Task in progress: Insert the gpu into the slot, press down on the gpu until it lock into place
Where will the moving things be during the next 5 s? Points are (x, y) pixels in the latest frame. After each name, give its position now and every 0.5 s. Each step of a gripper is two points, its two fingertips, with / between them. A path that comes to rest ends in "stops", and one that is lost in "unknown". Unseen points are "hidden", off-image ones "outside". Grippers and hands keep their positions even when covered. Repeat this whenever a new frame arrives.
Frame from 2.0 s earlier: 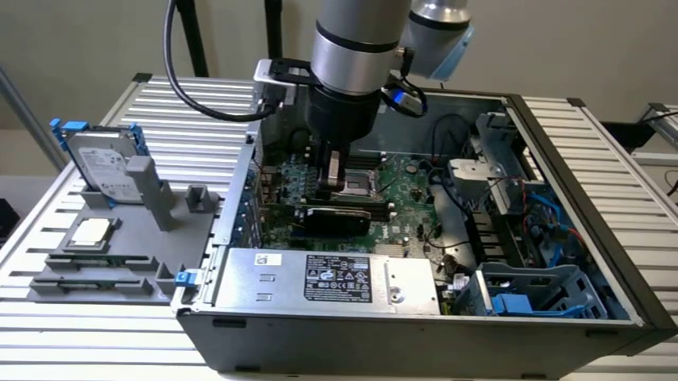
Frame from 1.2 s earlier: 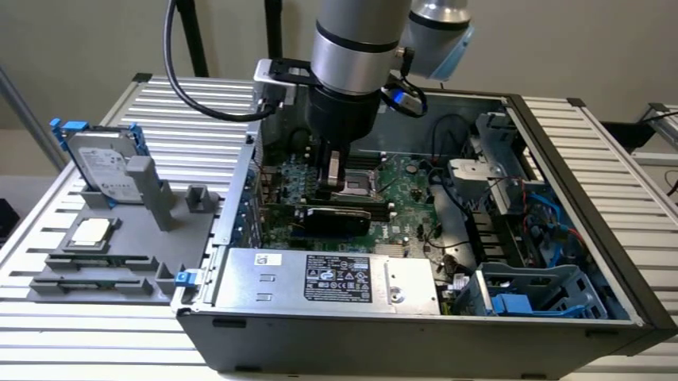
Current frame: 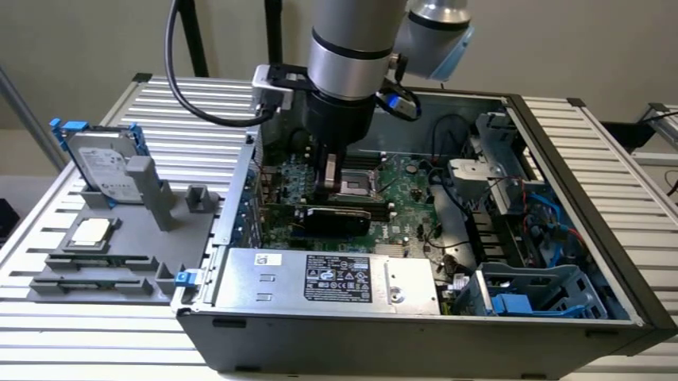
gripper: (320, 196)/(320, 196) (318, 198)/(318, 198) (318, 200)/(318, 200) (317, 202)/(317, 202) (317, 205)/(317, 205) (317, 200)/(317, 200) (312, 196)/(312, 196) (302, 195)/(302, 196) (293, 194)/(293, 194) (286, 194)/(286, 194) (281, 194)/(281, 195)

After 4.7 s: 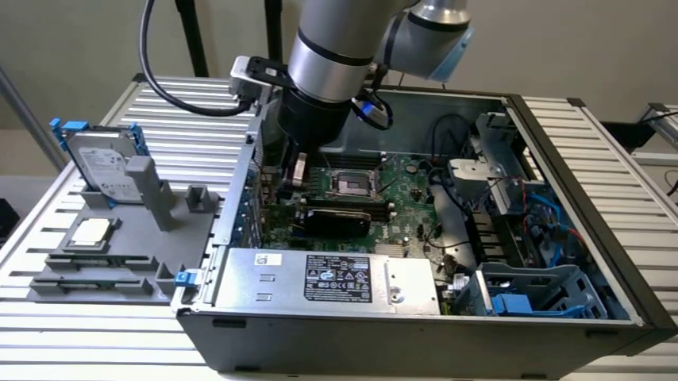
gripper: (284, 194)/(284, 194) (279, 195)/(279, 195) (275, 196)/(274, 196) (270, 195)/(270, 196) (268, 191)/(268, 192) (268, 191)/(268, 191) (267, 191)/(267, 192) stops

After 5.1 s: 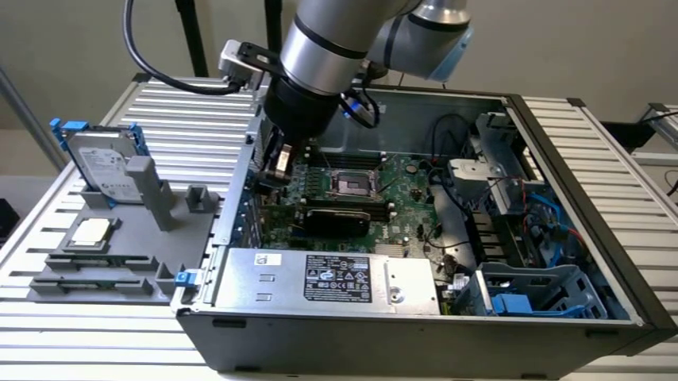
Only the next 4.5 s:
gripper: (262, 189)/(262, 190) (262, 189)/(262, 190) (262, 190)/(262, 191) (262, 189)/(262, 189) (270, 190)/(270, 190) (283, 193)/(283, 193) (296, 195)/(296, 195) (309, 196)/(309, 196) (321, 195)/(321, 195) (331, 188)/(331, 188)

